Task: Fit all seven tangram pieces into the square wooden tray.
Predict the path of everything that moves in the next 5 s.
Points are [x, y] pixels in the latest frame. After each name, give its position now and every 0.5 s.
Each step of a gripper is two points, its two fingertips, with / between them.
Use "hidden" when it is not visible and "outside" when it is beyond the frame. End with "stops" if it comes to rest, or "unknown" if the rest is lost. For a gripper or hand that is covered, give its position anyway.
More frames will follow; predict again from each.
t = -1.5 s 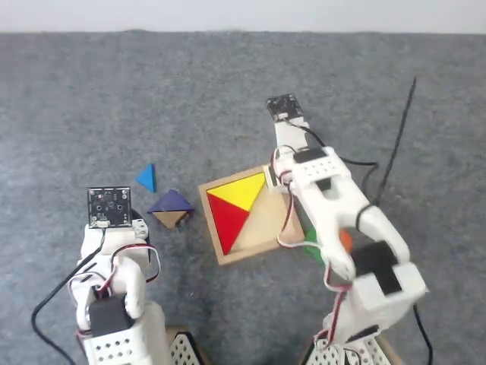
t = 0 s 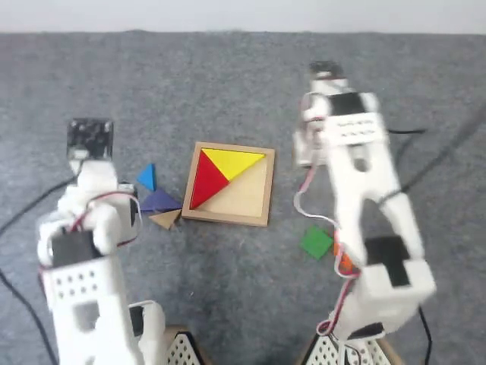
dark purple triangle: [159, 202] [159, 202] [159, 202] [161, 202] [162, 202] [164, 202] [163, 198] [161, 191] stops
left gripper: [115, 196]/[129, 195] [126, 192]/[139, 186] [137, 187]/[149, 178] [144, 188]/[157, 177] [147, 193]/[165, 181] [151, 197]/[173, 186] [152, 196]/[173, 183] [150, 192]/[168, 176] [150, 191]/[169, 174] [152, 192]/[174, 176] [151, 193]/[176, 175]
right gripper: [303, 167]/[314, 165] [303, 186]/[313, 184] [302, 205]/[313, 202] [301, 213]/[312, 210] [299, 214]/[310, 211] [297, 215]/[308, 212] stops

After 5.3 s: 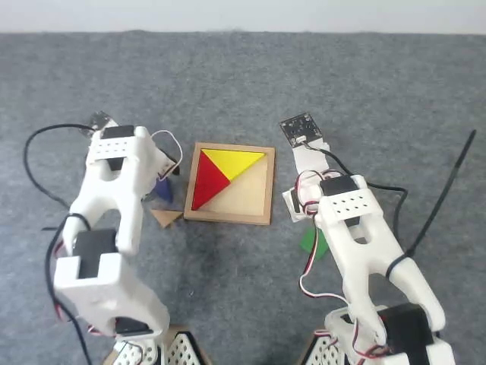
left gripper: [149, 193]/[175, 172] [140, 198]/[163, 172] [146, 196]/[172, 174] [144, 197]/[171, 173] [141, 197]/[166, 173] [141, 195]/[163, 173] [144, 195]/[166, 173] [148, 195]/[172, 173] [148, 195]/[172, 173] [153, 196]/[182, 177] [154, 196]/[183, 179]

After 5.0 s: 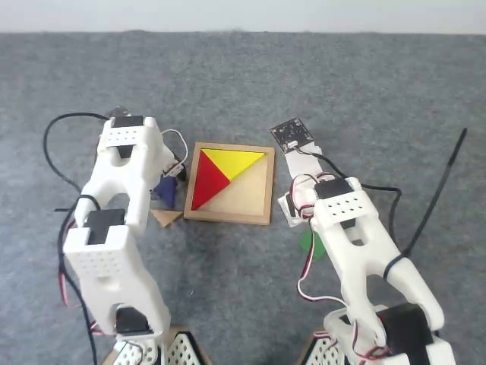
left gripper: [154, 196]/[183, 179] [154, 196]/[182, 179] [154, 196]/[181, 179] [154, 196]/[181, 179] [154, 196]/[181, 179] [153, 198]/[178, 182] [150, 197]/[174, 180] [101, 210]/[119, 200] [52, 223]/[64, 220] [28, 231]/[39, 231] [22, 236]/[33, 236]
right gripper: [293, 221]/[304, 216] [293, 221]/[304, 216] [293, 221]/[304, 216] [293, 221]/[304, 216] [293, 221]/[304, 216] [293, 221]/[304, 216] [293, 221]/[304, 216] [241, 214]/[252, 204] [188, 207]/[201, 191] [164, 207]/[178, 188] [158, 211]/[173, 190]

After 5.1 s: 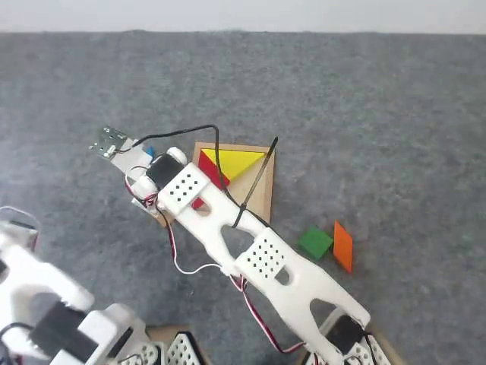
dark purple triangle: hidden hidden hidden hidden hidden [240, 114] [267, 191] [293, 249] [311, 276] stops
left gripper: [21, 237]/[32, 237] [21, 237]/[32, 237] [21, 237]/[32, 237] [21, 237]/[32, 237] [21, 237]/[32, 237] [22, 236]/[32, 236] [22, 236]/[33, 236] [23, 235]/[33, 235] [40, 227]/[51, 227] [125, 192]/[137, 193] [175, 192]/[185, 200]
right gripper: [157, 212]/[172, 191] [157, 212]/[171, 193] [157, 212]/[170, 195] [156, 205]/[168, 189] [153, 193]/[166, 177] [210, 134]/[227, 127] [244, 146]/[260, 144] [275, 155]/[289, 154] [322, 162]/[335, 160] [405, 243]/[414, 236] [395, 252]/[406, 254]

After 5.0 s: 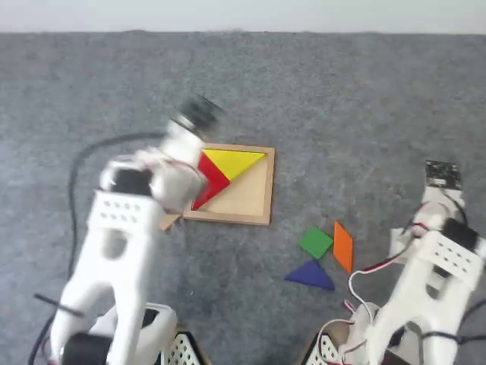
left gripper: [175, 192]/[185, 200] [132, 175]/[165, 182] [135, 196]/[165, 211] [149, 212]/[164, 235] [156, 217]/[164, 245] [156, 214]/[165, 247] [157, 212]/[165, 247] [161, 209]/[169, 239] [162, 208]/[168, 230] [160, 208]/[166, 236] [160, 208]/[167, 231]
right gripper: [395, 252]/[406, 254] [373, 259]/[384, 261] stops

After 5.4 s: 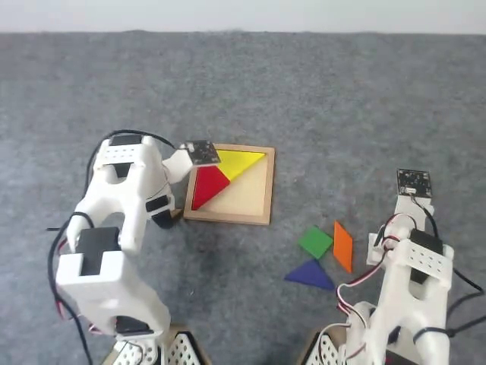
left gripper: [159, 208]/[169, 227] [158, 207]/[174, 233] [150, 203]/[157, 231] [152, 206]/[162, 233] [153, 208]/[165, 233] [151, 210]/[166, 231] [149, 198]/[164, 206] [150, 195]/[163, 205] [153, 206]/[165, 229] [155, 209]/[168, 230] [155, 211]/[169, 229]

